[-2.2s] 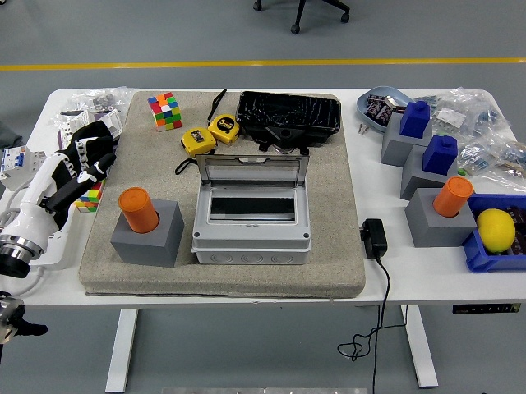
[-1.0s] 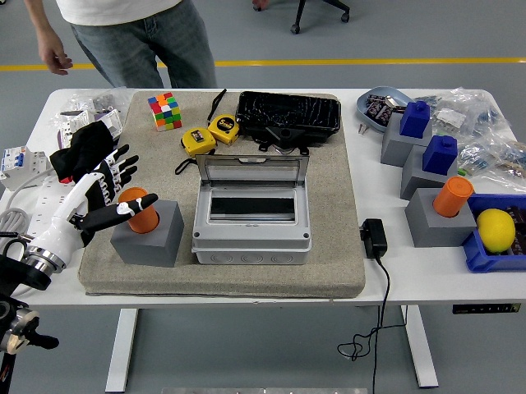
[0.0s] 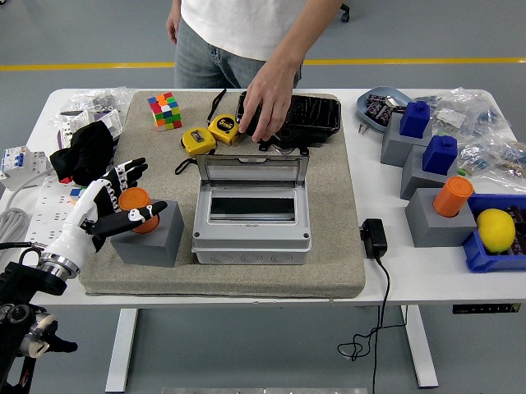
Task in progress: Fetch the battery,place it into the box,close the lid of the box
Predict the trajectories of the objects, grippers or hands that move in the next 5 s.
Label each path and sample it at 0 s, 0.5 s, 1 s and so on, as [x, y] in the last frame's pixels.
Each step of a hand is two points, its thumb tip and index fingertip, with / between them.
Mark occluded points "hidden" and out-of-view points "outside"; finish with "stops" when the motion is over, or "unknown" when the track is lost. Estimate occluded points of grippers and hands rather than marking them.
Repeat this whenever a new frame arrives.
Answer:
orange cylindrical battery: [139, 210] [139, 210] [139, 210] [135, 212] [132, 215] [129, 212] [122, 201] [123, 178] [164, 179] [227, 211] [255, 221]
left robot hand: [166, 204]/[145, 160] [168, 205]/[151, 167] [168, 207]/[152, 176] [166, 207]/[147, 186] [168, 204]/[151, 198] [166, 197]/[146, 197] [160, 182]/[137, 185] [171, 165]/[143, 166] [226, 185]/[186, 178] [286, 233]/[239, 219] [309, 249]/[264, 232]
human hand on the right: [241, 131]/[255, 140] [254, 156]/[251, 176] stops

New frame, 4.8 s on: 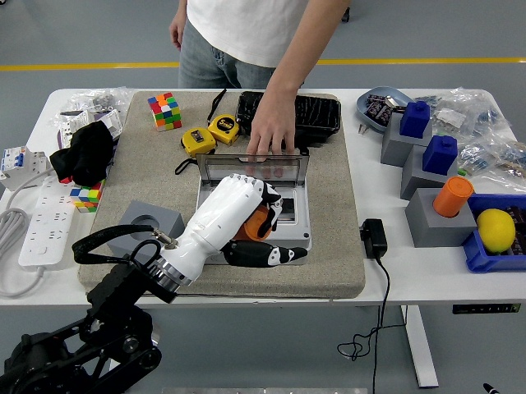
orange cylindrical battery: [252, 224] [259, 218] [255, 209] [252, 194] [260, 194] [259, 202] [261, 213] [272, 220] hidden hidden hidden
left robot hand: [307, 252]/[261, 235] [312, 245]/[267, 227] [307, 233]/[264, 218] [303, 215]/[260, 200] [311, 214]/[267, 199] [310, 222]/[265, 206] [307, 231]/[288, 207] [320, 228]/[318, 186] [319, 158]/[320, 137] [261, 109]/[253, 93] [265, 164]/[246, 121]

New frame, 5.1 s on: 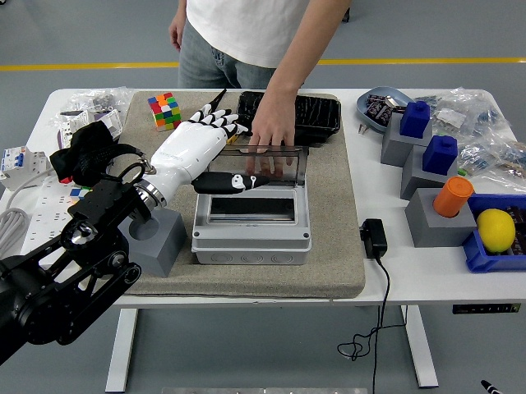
tinted transparent box lid: [252, 165] [252, 166] [252, 174] [252, 192] [252, 202] stops
left robot hand: [269, 180]/[247, 130] [270, 189]/[250, 143] [277, 206]/[260, 160] [282, 233]/[267, 184] [286, 225]/[271, 179] [219, 152]/[218, 121] [90, 92]/[108, 65] [7, 88]/[29, 59] [19, 80]/[37, 75] [18, 82]/[39, 79] [23, 90]/[44, 87]
right robot hand: [482, 381]/[514, 392] [483, 381]/[514, 392] [484, 378]/[515, 392] [485, 378]/[515, 392] [484, 379]/[515, 392] [482, 381]/[514, 392] [484, 380]/[516, 392] [485, 380]/[516, 392] [477, 385]/[507, 392] [467, 384]/[496, 391] outside
human hand on the left: [182, 42]/[180, 50] [180, 42]/[179, 51] [180, 42]/[178, 50] [178, 41]/[176, 50] [159, 28]/[156, 36] [75, 32]/[72, 37] [3, 45]/[0, 48] outside outside outside outside

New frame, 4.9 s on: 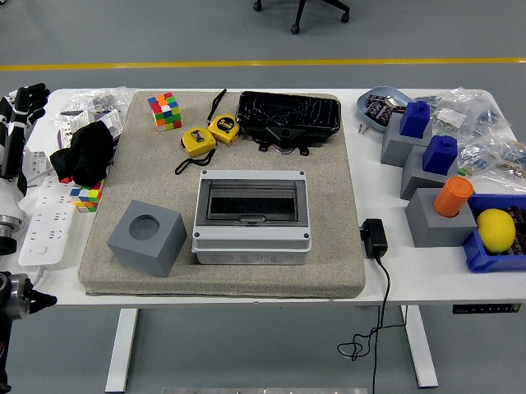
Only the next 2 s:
left robot hand: [23, 89]/[44, 85] [25, 97]/[45, 94] [28, 88]/[47, 84] [30, 87]/[48, 82] [22, 79]/[40, 72]

